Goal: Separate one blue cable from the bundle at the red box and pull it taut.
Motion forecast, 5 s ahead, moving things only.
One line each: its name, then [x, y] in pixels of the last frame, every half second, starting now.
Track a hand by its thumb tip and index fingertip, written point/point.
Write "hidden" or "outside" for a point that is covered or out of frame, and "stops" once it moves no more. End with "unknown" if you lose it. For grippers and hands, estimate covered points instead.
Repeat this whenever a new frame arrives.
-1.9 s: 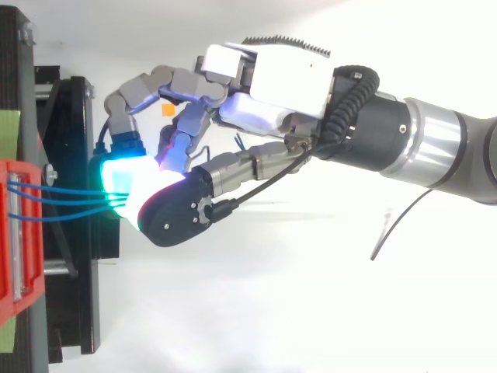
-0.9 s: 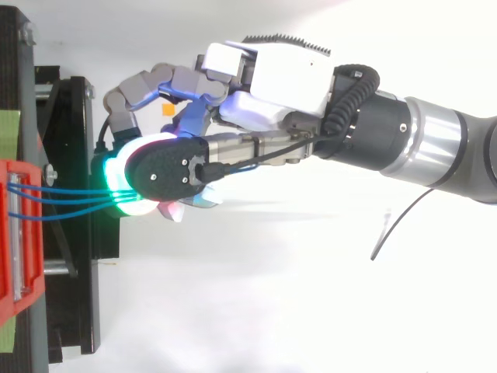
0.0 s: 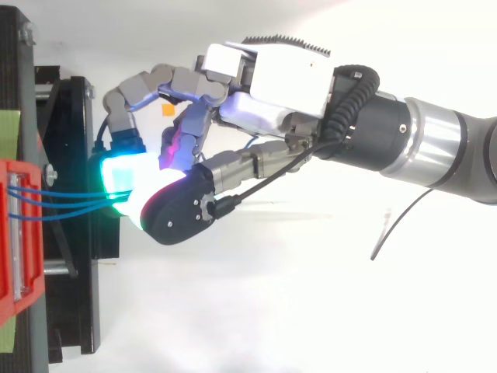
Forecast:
robot hand with glowing fingertips: [136, 218]/[130, 214] [132, 183]/[125, 212] [129, 180]/[124, 212] [125, 173]/[126, 213] [129, 182]/[127, 212] [134, 223]/[127, 212] [126, 210]/[125, 211] [128, 216]/[126, 211] [134, 229]/[131, 213] [139, 236]/[134, 214] [143, 237]/[133, 214]

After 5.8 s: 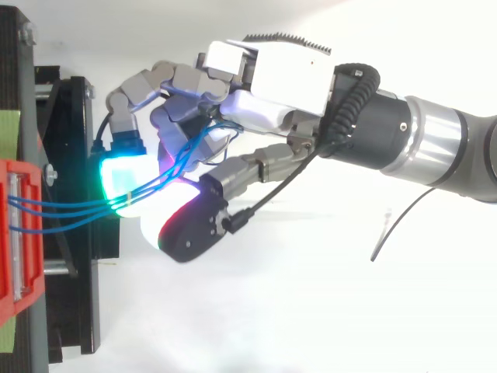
blue cable: [127, 193] [127, 193] [127, 194] [126, 191] [124, 183] [124, 182] [124, 178] [124, 179] [123, 175] [122, 172] [122, 169]
blue cable: [132, 197] [131, 196] [131, 197] [132, 193] [130, 187] [130, 185] [130, 182] [131, 183] [131, 179] [131, 176] [131, 173]
blue cable: [130, 204] [129, 203] [129, 204] [129, 200] [128, 193] [128, 191] [127, 187] [127, 189] [127, 184] [127, 182] [127, 178]
robot hand with glowing fingertips: [149, 239]/[130, 215] [132, 214]/[131, 215] [139, 232]/[131, 215] [147, 248]/[131, 216] [131, 215]/[129, 214] [145, 245]/[132, 215] [135, 201]/[130, 215] [132, 211]/[133, 216] [134, 205]/[128, 217] [134, 207]/[129, 217] [137, 223]/[133, 218]

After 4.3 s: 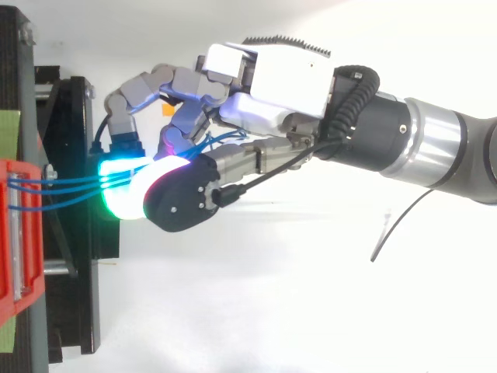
blue cable: [123, 173] [122, 172] [121, 166] [120, 162] [118, 154] [117, 156] [118, 161] [119, 166] [118, 165] stops
blue cable: [131, 176] [131, 176] [131, 169] [130, 166] [130, 158] [129, 158] [129, 163] stops
blue cable: [127, 182] [127, 181] [127, 173] [127, 171] [125, 162] [124, 163] [125, 168] stops
robot hand with glowing fingertips: [135, 201]/[126, 218] [132, 216]/[134, 217] [145, 233]/[130, 219] [127, 169]/[126, 218] [127, 162]/[123, 207] [128, 155]/[120, 195] [127, 159]/[118, 198] [130, 164]/[115, 201] [123, 175]/[113, 209] [116, 186]/[112, 211] [117, 198]/[113, 209]

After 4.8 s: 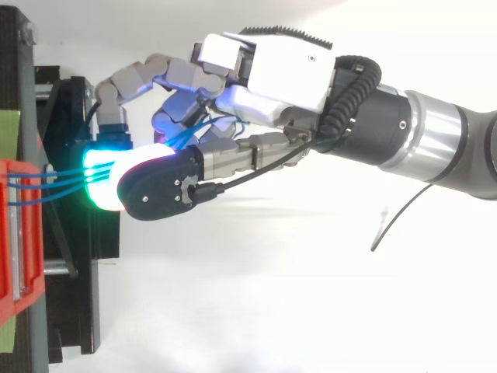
blue cable: [117, 162] [116, 160] [116, 160] [116, 160] [116, 160] [116, 161] [116, 162] [115, 160] [114, 154] [113, 149] [112, 144]
blue cable: [128, 166] [127, 166] [127, 165] [127, 166] [127, 166] [128, 174] [128, 186] [129, 193] stops
blue cable: [123, 171] [123, 172] [123, 171] [124, 173] [124, 175] [125, 182] [126, 193] [128, 201] [130, 207] [132, 213] [132, 211]
robot hand with glowing fingertips: [112, 194]/[111, 209] [124, 204]/[115, 208] [116, 193]/[117, 207] [120, 203]/[119, 207] [118, 186]/[119, 207] [116, 183]/[118, 207] [120, 206]/[119, 207] [125, 217]/[121, 206] [131, 228]/[125, 204] [137, 240]/[128, 202] [137, 235]/[126, 201]

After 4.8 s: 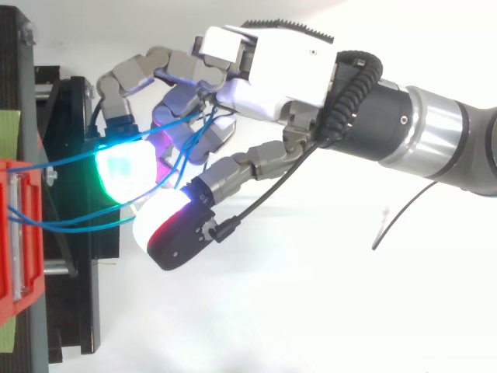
blue cable: [113, 145] [112, 143] [111, 141] [110, 140] [111, 135] [112, 135] [115, 129] [113, 128] [107, 130] [107, 131] [109, 134]
blue cable: [132, 200] [129, 188] [127, 187] [128, 197] [129, 194] [133, 200] [139, 202] [141, 197] [132, 171] [124, 182] [119, 191]
blue cable: [134, 217] [129, 203] [127, 198] [130, 208] [136, 219] [131, 233] [113, 276] [115, 269] [121, 252] stops
robot hand with glowing fingertips: [141, 247]/[130, 201] [131, 217]/[119, 202] [124, 206]/[112, 202] [126, 223]/[111, 201] [127, 208]/[109, 199] [130, 229]/[108, 200] [129, 206]/[100, 198] [118, 176]/[102, 195] [131, 196]/[96, 191] [135, 210]/[97, 191] [135, 214]/[101, 193]

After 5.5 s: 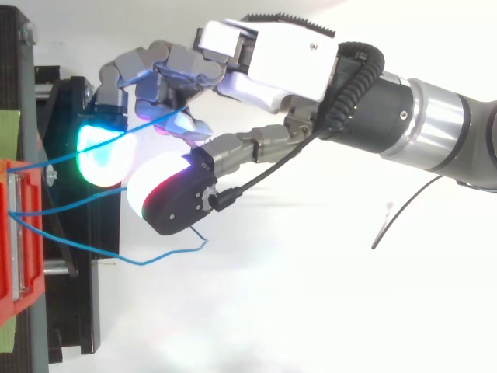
blue cable: [109, 140] [111, 129] [114, 134] [116, 138] [118, 141] [116, 136] [115, 133] [115, 132] [115, 135] [115, 139] [119, 155]
robot hand with glowing fingertips: [134, 212]/[104, 185] [125, 200]/[88, 180] [115, 193]/[95, 185] [104, 187]/[102, 190] [95, 178]/[108, 193] [92, 161]/[107, 184] [91, 159]/[105, 181] [88, 137]/[104, 179] [86, 144]/[103, 178] [86, 149]/[104, 180] [93, 176]/[104, 188]

